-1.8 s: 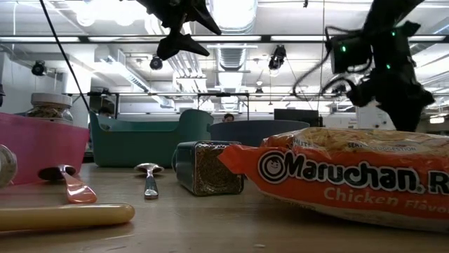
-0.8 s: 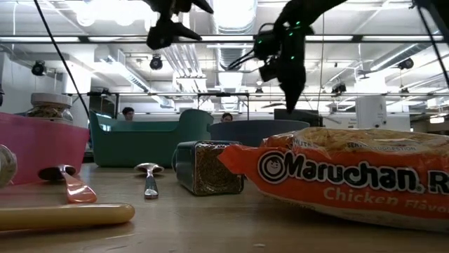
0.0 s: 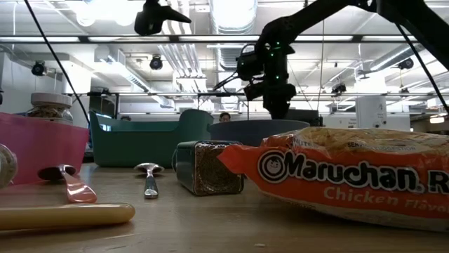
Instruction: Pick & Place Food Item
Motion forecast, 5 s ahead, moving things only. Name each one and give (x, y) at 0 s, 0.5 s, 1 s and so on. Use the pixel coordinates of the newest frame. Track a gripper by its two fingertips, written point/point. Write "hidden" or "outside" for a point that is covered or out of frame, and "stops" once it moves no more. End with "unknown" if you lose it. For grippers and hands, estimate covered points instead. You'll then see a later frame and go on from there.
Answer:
robot's left gripper: (190, 22)/outside (186, 25)/outside (186, 25)/outside (186, 24)/outside (186, 24)/outside (186, 24)/outside (186, 24)/outside (186, 25)/outside (181, 35)/(189, 10) (178, 37)/(186, 13) (178, 37)/(186, 14)
robot's right gripper: (277, 131)/(277, 132) (277, 144)/(277, 144) (277, 148)/(277, 148) (285, 154)/(285, 154) (287, 155)/(287, 155) (287, 154)/(286, 155) (286, 148)/(287, 149) (285, 107)/(288, 109) (336, 95)/(348, 97) (358, 125)/(376, 127) (372, 130)/(391, 131)

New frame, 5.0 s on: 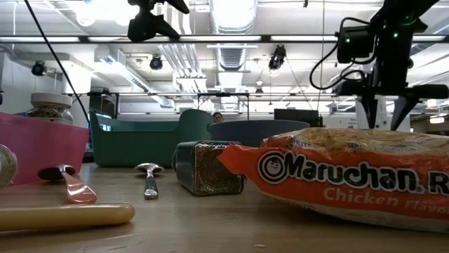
yellow food packet: hidden hidden hidden hidden hidden hidden hidden (349, 100) (321, 86) (287, 69) (268, 59)
robot's left gripper: (178, 37)/(186, 14) (178, 37)/(186, 14) (178, 38)/(186, 14) (179, 38)/(187, 14) (179, 38)/(188, 14) (179, 37)/(188, 14) (180, 37)/(188, 14) (193, 27)/(199, 4) (218, 28)/(223, 14) (235, 28)/(242, 17) (231, 36)/(240, 29)
robot's right gripper: (372, 130)/(391, 131) (370, 135)/(389, 136) (368, 147)/(387, 149) (375, 144)/(394, 145) (370, 159)/(384, 159) (377, 148)/(377, 148) (367, 115)/(367, 115) (353, 83)/(353, 83) (331, 61)/(331, 61) (291, 40)/(291, 40) (255, 24)/(255, 24)

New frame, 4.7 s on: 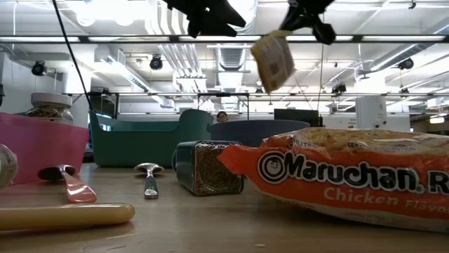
yellow food packet: (273, 62) (265, 57) (257, 52) (249, 48) (246, 49) (230, 56) (195, 72) (168, 92) (160, 116) (166, 124) (170, 134)
robot's left gripper: (236, 33)/(243, 23) (231, 36)/(240, 29) (232, 37)/(236, 34) (234, 34)/(234, 34) (232, 37)/(232, 37) (222, 32)/(222, 32) (191, 39)/(191, 39) (159, 73)/(159, 73) (155, 102)/(155, 102) (161, 103)/(161, 103) (166, 122)/(166, 122)
robot's right gripper: (275, 35)/(275, 35) (248, 20)/(248, 20) (247, 19)/(247, 19) (247, 17)/(247, 17) (244, 4)/(246, 14) outside/(251, 8) outside/(278, 12) (288, 3)/(299, 18) (288, 8)/(300, 23) (292, 11)/(303, 25) (294, 12)/(305, 26)

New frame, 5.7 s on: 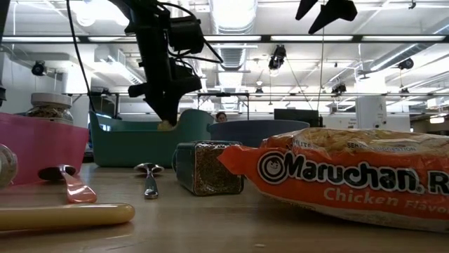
orange taco seasoning packet: hidden hidden hidden hidden hidden hidden hidden hidden (360, 101) (300, 49) (262, 32)
robot's left gripper: (169, 124)/(173, 124) (171, 116)/(184, 116) (182, 80)/(194, 73) (177, 80)/(188, 72) (177, 80)/(188, 72) (178, 79)/(189, 71) (178, 79)/(190, 71) (179, 79)/(190, 69) (196, 64)/(205, 46) (213, 42)/(221, 18) (219, 35)/(226, 7)
robot's right gripper: (297, 21)/(309, 34) (302, 26)/(314, 38) (345, 63)/(364, 69) (355, 111)/(377, 120) (364, 142)/(393, 155) (361, 154)/(385, 166) (369, 159)/(374, 161) (368, 147)/(369, 147) (357, 87)/(358, 87) (309, 46)/(309, 46) (264, 23)/(264, 24)

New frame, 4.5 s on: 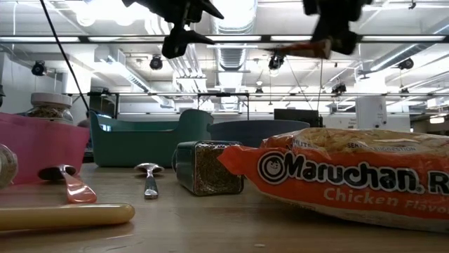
orange taco seasoning packet: (300, 49) (262, 32) (247, 24) (246, 25) (227, 34) (152, 33) (78, 40) (60, 55) (42, 71) (29, 89) (32, 105)
robot's left gripper: (213, 42)/(221, 18) (219, 35)/(226, 7) (227, 22)/(228, 15) (229, 19)/(229, 18) (212, 25)/(212, 25) (134, 19)/(134, 19) (65, 19)/(65, 19) (54, 23)/(54, 23) (29, 46)/(29, 46) (29, 68)/(29, 68) (28, 91)/(28, 91)
robot's right gripper: (309, 46)/(309, 46) (264, 23)/(264, 24) (262, 19)/(262, 20) (262, 15)/(262, 24) (261, 10)/(263, 34) (264, 22)/(266, 42) (268, 34)/(270, 50) stops

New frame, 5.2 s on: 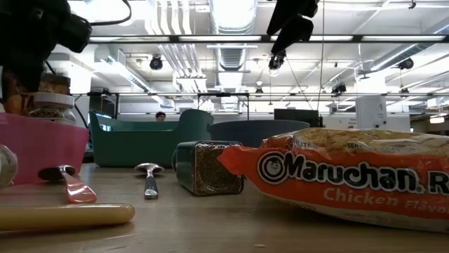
orange taco seasoning packet: (34, 108) (17, 121) stops
robot's left gripper: (32, 92)/(32, 92) (25, 106)/(25, 106) (23, 109)/(28, 105) (26, 97)/(35, 86) (36, 76)/(50, 65) (104, 50)/(117, 31) (126, 53)/(139, 33) (137, 52)/(150, 32) stops
robot's right gripper: (270, 35)/(273, 52) (270, 35)/(274, 53) (270, 35)/(275, 53) (272, 37)/(278, 55) (319, 63)/(337, 71) (356, 64)/(378, 66) (353, 71)/(376, 87) (364, 123)/(374, 129) (359, 151)/(371, 156) (365, 170)/(374, 170) (367, 169)/(368, 169)

